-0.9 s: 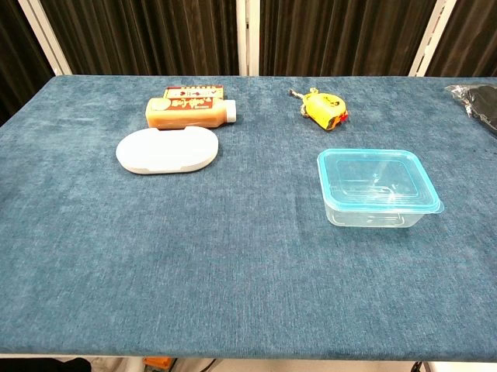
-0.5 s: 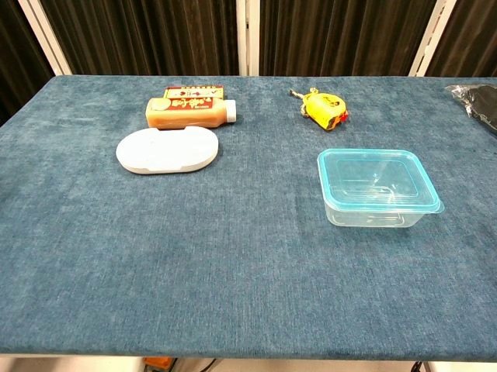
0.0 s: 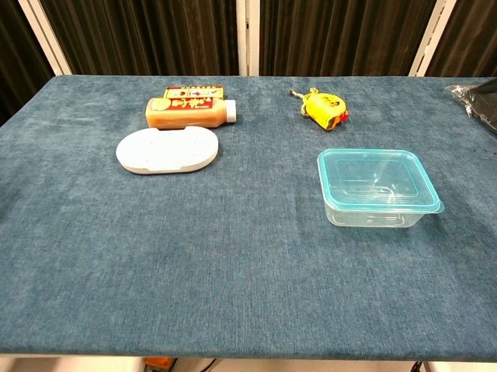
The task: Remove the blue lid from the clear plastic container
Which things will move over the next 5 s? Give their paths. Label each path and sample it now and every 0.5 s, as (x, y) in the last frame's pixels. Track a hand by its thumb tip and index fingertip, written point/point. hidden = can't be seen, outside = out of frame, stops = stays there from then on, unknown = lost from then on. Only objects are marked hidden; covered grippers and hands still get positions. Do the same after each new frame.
blue plastic lid: (377, 181) (342, 181) (270, 187) (264, 191) (264, 191) (264, 190) (267, 186) (272, 183) (276, 182) stops
clear plastic container: (375, 191) (341, 192) (270, 198) (263, 202) (263, 202) (264, 201) (266, 197) (271, 194) (275, 193) stops
left robot hand: outside outside outside (102, 199)/(167, 105) (212, 233)/(289, 144) (229, 230)/(289, 151) (229, 224)/(280, 149) (233, 219)/(275, 151) (238, 217)/(276, 152) stops
right robot hand: outside (397, 182)/(345, 102) (332, 180)/(280, 99) (354, 166)/(308, 71) outside outside (468, 140)/(439, 19) (397, 170)/(364, 49) (328, 212)/(289, 95) (313, 227)/(272, 116) (310, 223)/(271, 111)

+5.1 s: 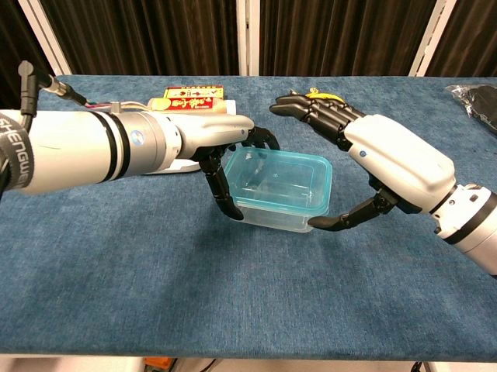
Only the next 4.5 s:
blue plastic lid: (277, 180) (280, 177) (281, 172) (281, 170) (282, 168) (282, 160) (303, 155) (376, 91) (449, 98) (409, 126)
clear plastic container: (276, 191) (278, 189) (280, 187) (281, 189) (282, 190) (287, 186) (342, 185) (364, 202) stops
left robot hand: (241, 218)/(277, 153) (242, 217)/(279, 152) (244, 216)/(280, 150) (243, 217)/(280, 149) (241, 218)/(280, 145) (241, 216)/(284, 139) (219, 198)/(263, 119) (179, 169)/(224, 83) (84, 137)/(111, 42) outside
right robot hand: (309, 222)/(271, 109) (311, 211)/(276, 93) (314, 200)/(282, 77) (314, 192)/(287, 80) (318, 179)/(301, 134) (325, 142)/(306, 142) (338, 109)/(317, 119) (397, 40)/(388, 17) (454, 37)/(436, 41) (430, 100)/(406, 46)

